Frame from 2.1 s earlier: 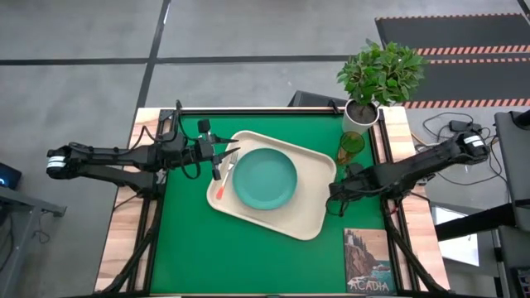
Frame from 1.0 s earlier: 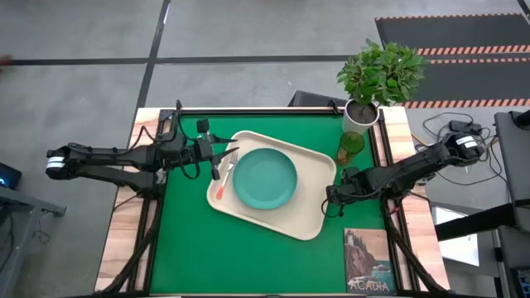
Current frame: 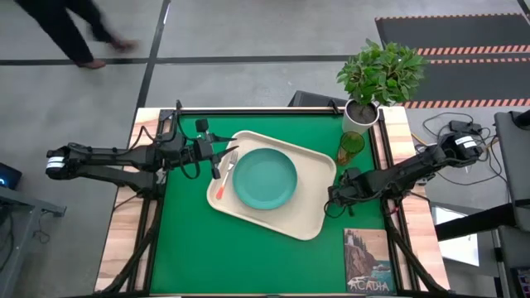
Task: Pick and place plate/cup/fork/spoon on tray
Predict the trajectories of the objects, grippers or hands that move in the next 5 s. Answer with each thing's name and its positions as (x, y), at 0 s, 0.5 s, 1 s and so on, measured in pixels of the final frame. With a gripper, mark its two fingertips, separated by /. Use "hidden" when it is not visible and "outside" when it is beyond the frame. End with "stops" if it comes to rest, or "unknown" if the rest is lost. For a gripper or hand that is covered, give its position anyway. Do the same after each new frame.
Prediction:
dark metal spoon: (347, 195) (335, 195) (323, 195) (313, 197) stops
robot's left gripper: (236, 139)/(238, 144) (236, 140)/(238, 145) (236, 139)/(237, 144) (227, 133)/(229, 138) (218, 133)/(220, 138) stops
robot's right gripper: (339, 197)/(339, 197) (338, 195)/(338, 195) (322, 191)/(322, 191) (305, 197)/(305, 197) (302, 197)/(302, 197) (298, 193)/(305, 194) (303, 179)/(303, 179) (340, 145)/(340, 145) (337, 148)/(346, 144) (337, 148)/(338, 148) (332, 144)/(332, 144)

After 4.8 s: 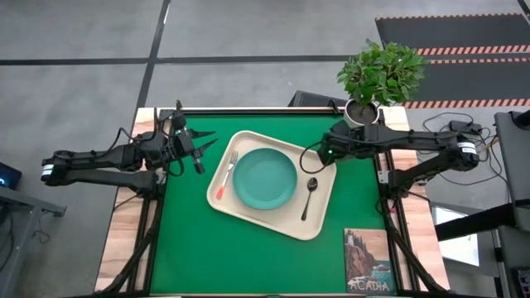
translucent amber cup: (349, 146) (335, 149) (316, 156) stops
robot's left gripper: (215, 132)/(217, 137) (215, 132)/(217, 137) (215, 132)/(217, 137) (216, 147)/(217, 152) (210, 168)/(209, 173) (205, 168)/(205, 173) (206, 169)/(206, 174) (208, 170)/(208, 175) (209, 171)/(209, 176) stops
robot's right gripper: (336, 144)/(336, 144) (312, 152)/(312, 152) (303, 159)/(304, 158) (307, 159)/(312, 151) (306, 174)/(306, 169) (331, 170)/(331, 168) (346, 177)/(346, 176) (345, 185)/(344, 183) (338, 188)/(338, 187) stops

